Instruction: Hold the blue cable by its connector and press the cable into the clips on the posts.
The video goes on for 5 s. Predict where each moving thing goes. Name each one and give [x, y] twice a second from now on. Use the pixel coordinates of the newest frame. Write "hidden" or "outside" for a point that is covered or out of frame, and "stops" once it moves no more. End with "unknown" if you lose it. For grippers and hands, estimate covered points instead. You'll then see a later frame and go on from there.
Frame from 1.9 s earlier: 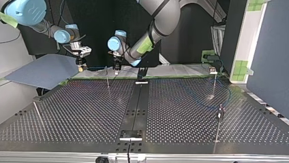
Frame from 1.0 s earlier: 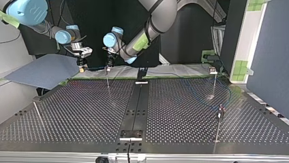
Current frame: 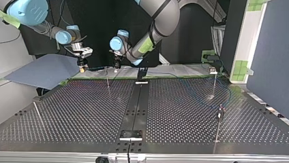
blue cable: [174, 75] [174, 80] [174, 82] [174, 85] [174, 83] [174, 80] [174, 77] stops
robot's left gripper: [116, 72] [117, 72] [116, 76] [119, 81] [119, 78] [114, 78] [121, 70] [114, 66] [109, 63] stops
robot's right gripper: [85, 70] [84, 70] [83, 71] [81, 74] [82, 75] [84, 74] stops

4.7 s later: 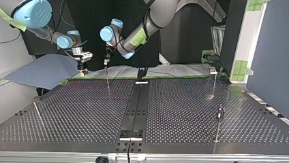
robot's left gripper: [107, 63] [108, 62] [104, 60] [104, 64] [104, 64] [104, 59] [107, 55] [114, 58] [125, 60] [133, 54] [144, 43]
robot's right gripper: [85, 74] [85, 74] [85, 73] [84, 73] [85, 73] [86, 73] [86, 73] [86, 73] [85, 74] [80, 77] [74, 82]

